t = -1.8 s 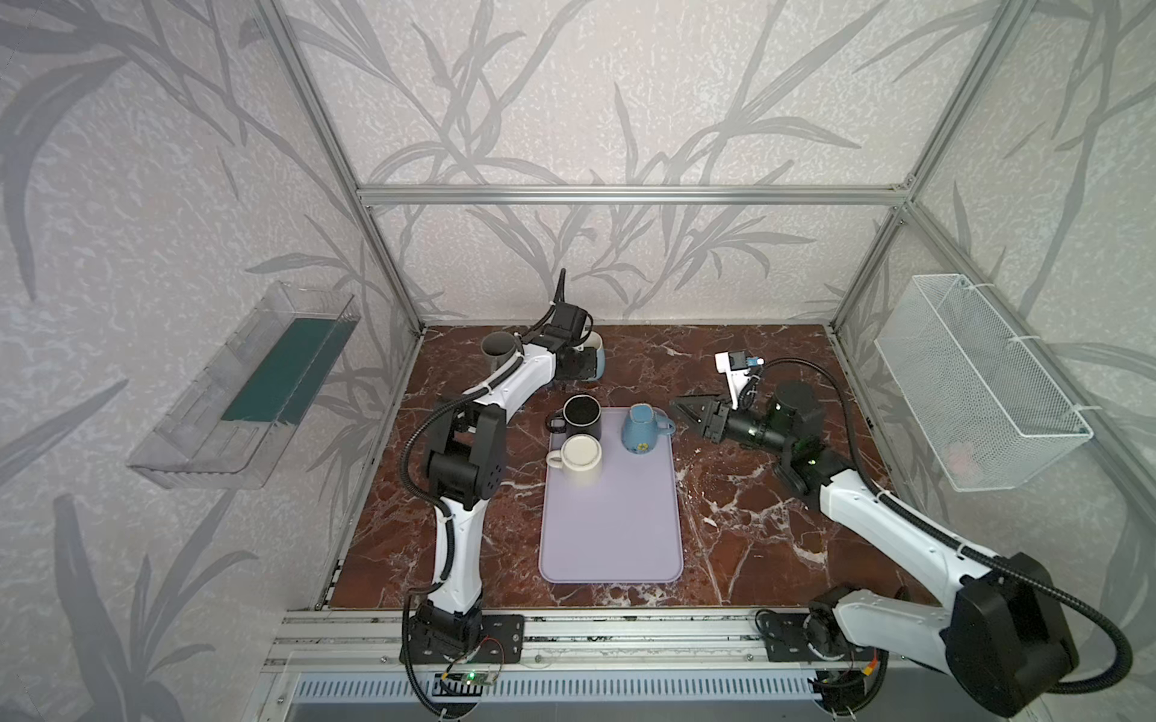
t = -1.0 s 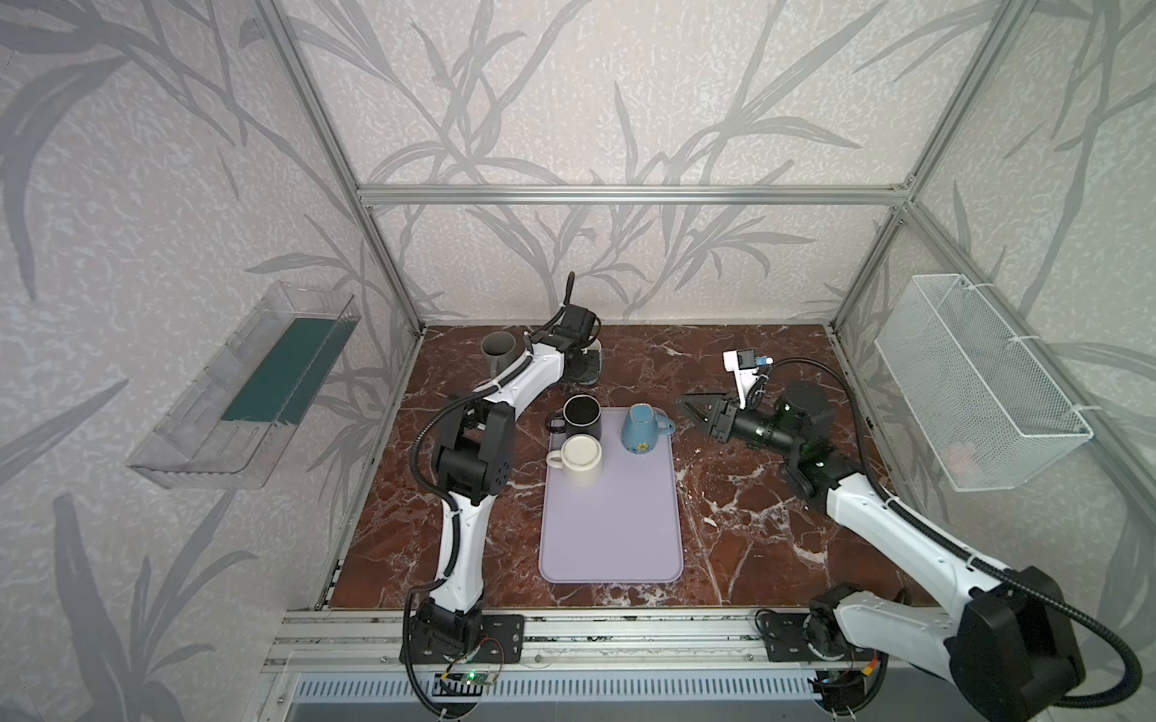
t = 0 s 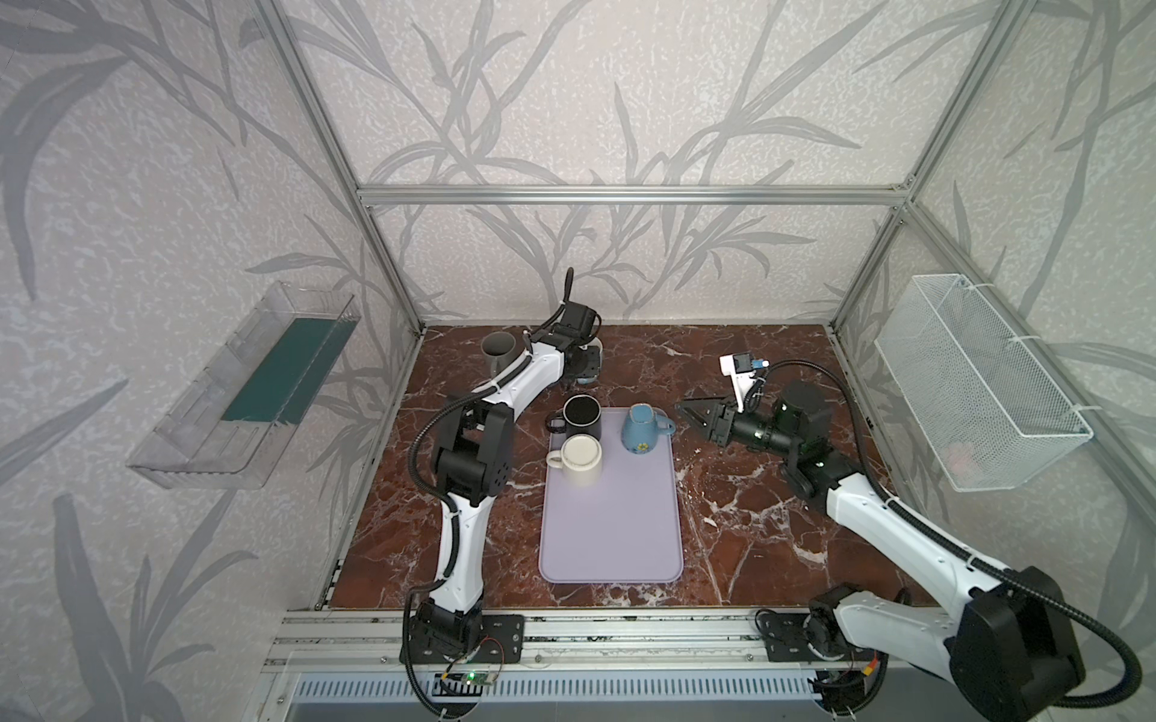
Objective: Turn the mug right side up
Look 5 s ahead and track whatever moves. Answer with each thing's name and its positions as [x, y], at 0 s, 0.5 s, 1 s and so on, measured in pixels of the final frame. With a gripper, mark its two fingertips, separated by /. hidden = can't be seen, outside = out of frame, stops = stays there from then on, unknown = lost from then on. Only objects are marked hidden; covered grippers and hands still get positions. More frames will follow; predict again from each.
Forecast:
robot's left gripper: [578, 366]/[589, 365] [570, 344]/[582, 344] [555, 373]/[568, 371] [551, 375]/[564, 373] [553, 374]/[566, 372] [551, 379]/[565, 377] [553, 379]/[566, 376] [551, 377]/[564, 375] [549, 381]/[564, 378] stops
robot's right gripper: [675, 406]/[682, 402] [665, 419]/[679, 409] [656, 415]/[667, 409] [653, 418]/[661, 412] [644, 451]/[651, 444] [643, 445]/[657, 439] [636, 457]/[655, 446] stops

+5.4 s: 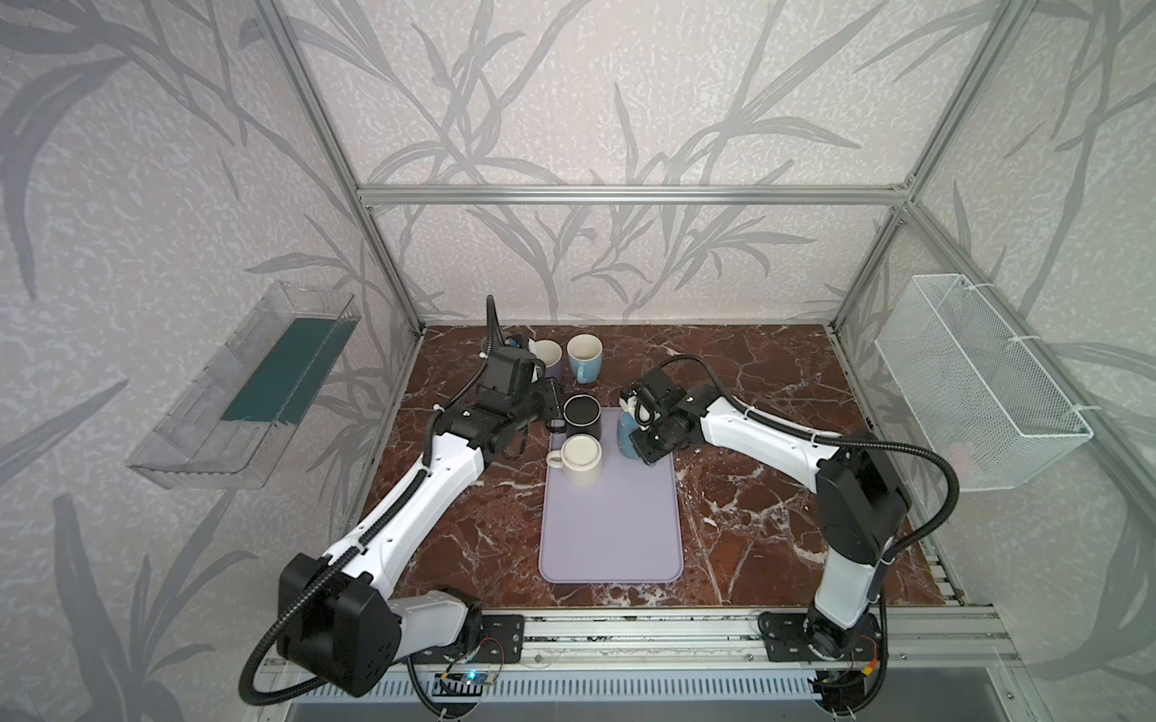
blue mug with flower print: [632, 435] [634, 437] [634, 437] [633, 438] [633, 439] [633, 438] [634, 425] [632, 401] [630, 377] [629, 361] [629, 356]
robot's left gripper: [542, 393]/[562, 390] [544, 394]/[564, 391] [544, 395]/[564, 391] [544, 395]/[564, 391] [544, 397]/[564, 394] [544, 397]/[564, 394] [549, 405]/[568, 401] [569, 411]/[587, 408] [591, 417]/[607, 415] [606, 408]/[619, 407] [610, 403]/[622, 401]
robot's right gripper: [639, 451]/[645, 447] [639, 454]/[645, 450] [640, 452]/[651, 446] [636, 456]/[650, 449] [639, 456]/[652, 450] [644, 454]/[651, 451] [647, 439]/[653, 437] [643, 430]/[648, 429] [633, 398]/[637, 399] [627, 382]/[630, 383] [627, 377]/[628, 379]

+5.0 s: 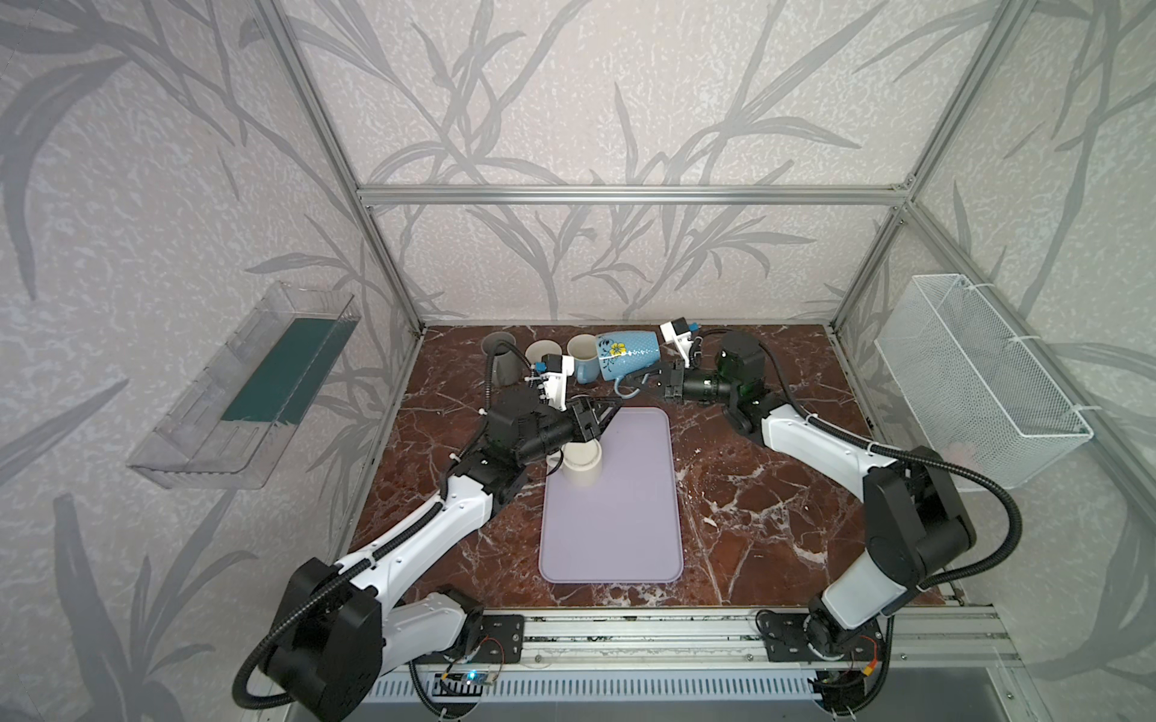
robot's left gripper: [610, 403]/[622, 401] [613, 397]/[624, 395] [615, 384]/[622, 384] [617, 381]/[619, 381] [617, 381]/[619, 381] [617, 386]/[619, 386] [617, 388]/[620, 387] [620, 390]/[623, 389] [628, 379]/[631, 378] stops
robot's right gripper: [627, 377]/[628, 379] [622, 374]/[622, 375] [617, 379]/[617, 380] [617, 376]/[616, 378] [617, 377]/[616, 378] [619, 383]/[619, 386] [633, 383]/[633, 387] [654, 382]/[654, 385] [677, 387]/[679, 390] [683, 390]/[685, 394] [687, 392]/[689, 396]

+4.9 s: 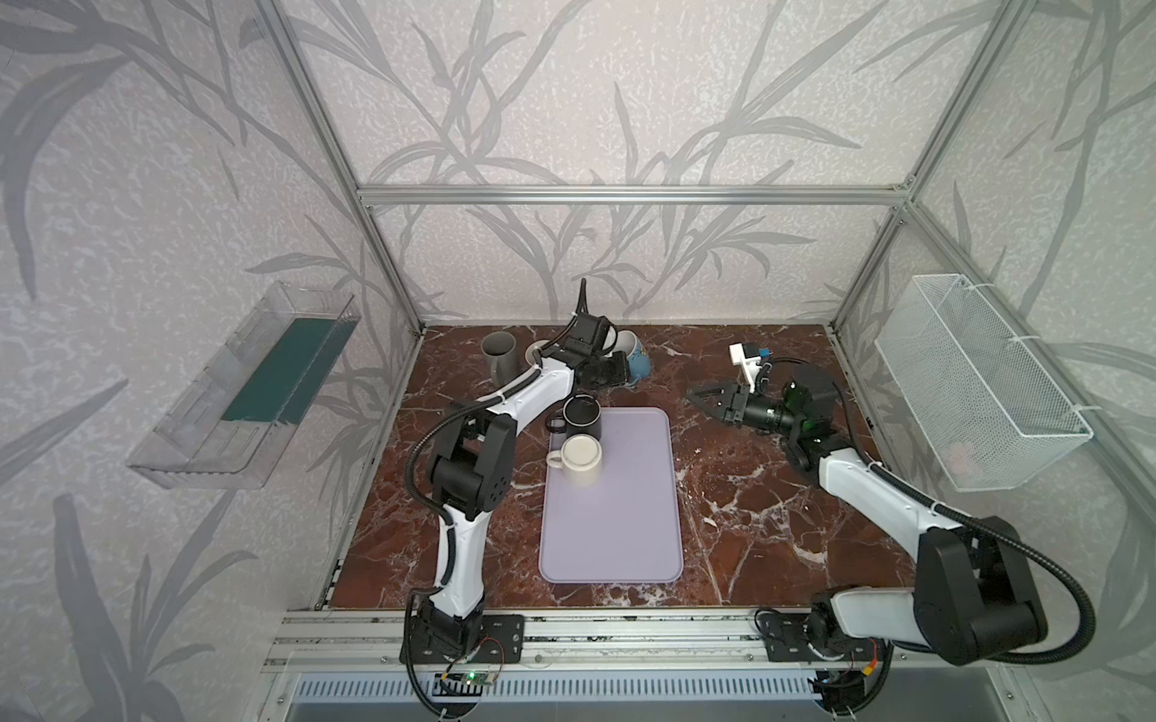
robot's left gripper: [625, 374]/[630, 373] [619, 368]/[623, 368] [627, 368]/[631, 369] [621, 372]/[626, 372] [619, 376]/[624, 377] [619, 378]/[624, 378] [618, 377]/[627, 377] [616, 375]/[628, 375] [616, 364]/[628, 364] [578, 367]/[592, 367] [534, 425]/[549, 425]

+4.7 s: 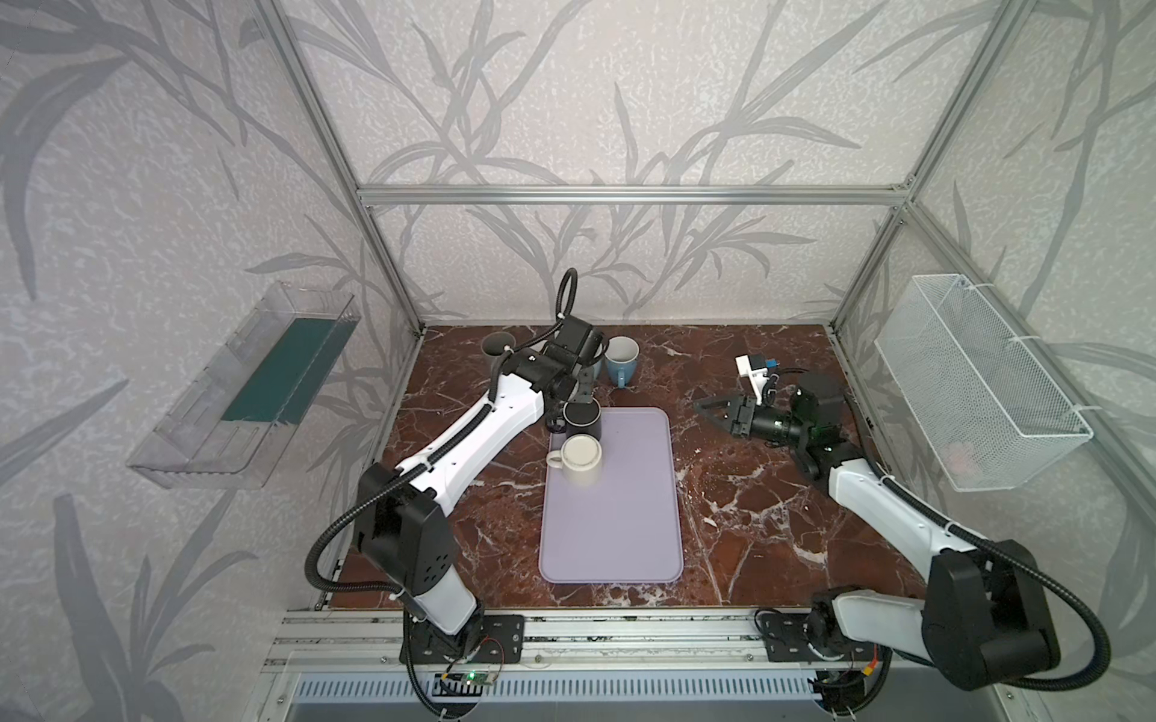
robot's left gripper: [559, 382]/[574, 382] [532, 437]/[546, 438] [536, 446]/[550, 446] [535, 444]/[548, 444] [538, 424]/[549, 423] [531, 410]/[551, 413] [537, 412]/[551, 417] [548, 414]/[557, 419] stops

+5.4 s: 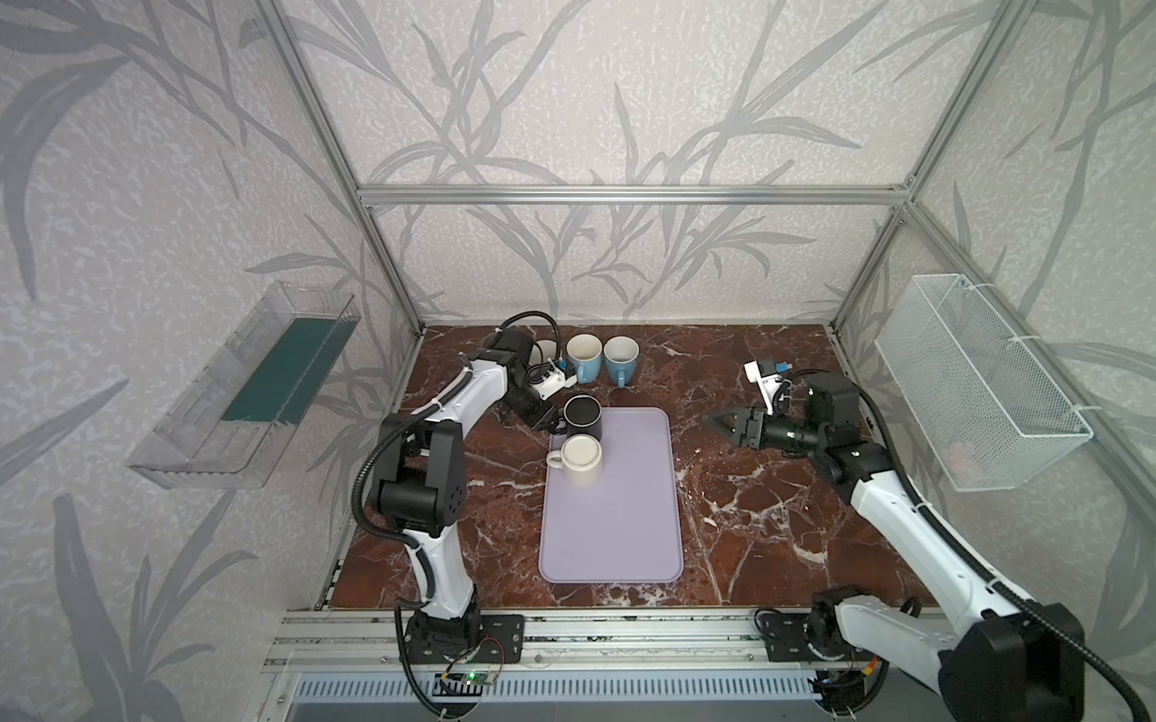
black mug: [580, 419] [584, 419] [585, 417] [584, 414] [585, 392] [595, 366] [617, 345] [646, 341] [664, 338] [676, 338] [679, 339]
robot's left gripper: [551, 417]/[558, 425] [563, 425]/[569, 433] [566, 425]/[569, 429] [566, 424]/[568, 427] [567, 406]/[571, 409] [579, 385]/[583, 388] [604, 369]/[609, 371] [636, 367]/[639, 368] [654, 366]/[657, 367] [666, 366]/[668, 367] [671, 371]/[674, 372]
robot's right gripper: [703, 417]/[714, 417] [703, 418]/[715, 417] [703, 418]/[715, 417] [703, 419]/[714, 418] [702, 420]/[713, 420] [700, 420]/[711, 421] [695, 418]/[703, 420] [685, 398]/[688, 399] [684, 385]/[683, 385] stops

